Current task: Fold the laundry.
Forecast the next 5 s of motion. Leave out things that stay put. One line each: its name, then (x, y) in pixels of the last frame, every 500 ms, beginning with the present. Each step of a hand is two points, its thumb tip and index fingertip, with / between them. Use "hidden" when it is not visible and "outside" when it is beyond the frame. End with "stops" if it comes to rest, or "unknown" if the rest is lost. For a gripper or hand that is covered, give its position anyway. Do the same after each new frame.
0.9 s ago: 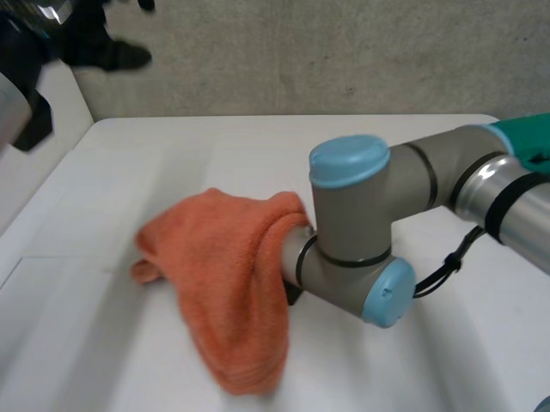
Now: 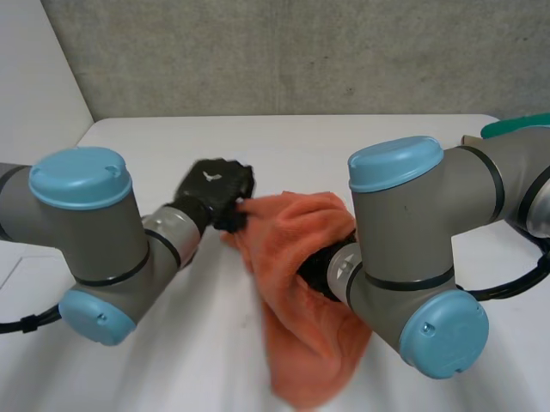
orange towel: (301, 285) (229, 252) (229, 257) (225, 259) (251, 257) (277, 256) (274, 257) (277, 256) (282, 244) (283, 215) (281, 192)
left robot hand: (241, 224)/(249, 194) (198, 239)/(205, 204) (176, 221)/(198, 129) (186, 232)/(201, 208) (201, 239)/(214, 197) (216, 246)/(226, 185) (173, 306)/(185, 244) (178, 315)/(186, 256) (197, 284)/(203, 249) (130, 194)/(131, 179) (95, 116)/(95, 104)
right robot hand: (288, 288)/(260, 233) (412, 277)/(348, 227) (317, 301)/(300, 231) (261, 288)/(256, 262) (287, 225)/(278, 187) (313, 163)/(301, 112) (317, 307)/(276, 246) (291, 352)/(243, 298) (281, 319)/(246, 279) (380, 205)/(359, 183) (433, 116)/(422, 100)

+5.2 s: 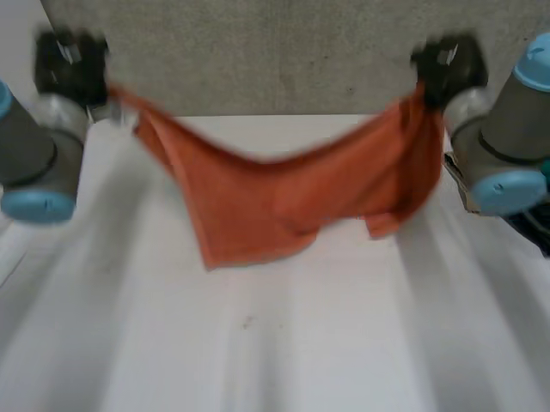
orange towel: (280, 185) (272, 151) (280, 169) (284, 173) (284, 173) (284, 173) (275, 163) (260, 176) (244, 194) (242, 173) (242, 161)
left robot hand: (102, 98)/(104, 86) (117, 171)/(123, 159) (137, 230)/(145, 194) (142, 226)/(153, 168) (151, 227)/(160, 169) (159, 225)/(166, 166) (174, 215)/(181, 146) (155, 188)/(162, 137) (128, 157)/(134, 131) (115, 154)/(120, 138) (111, 192)/(116, 169)
right robot hand: (427, 100)/(419, 82) (406, 150)/(393, 133) (397, 232)/(382, 195) (393, 257)/(383, 210) (392, 227)/(388, 207) (383, 228)/(379, 193) (344, 147)/(331, 121) (351, 133)/(338, 111) (369, 136)/(359, 116) (376, 139)/(367, 118) (382, 166)/(371, 142)

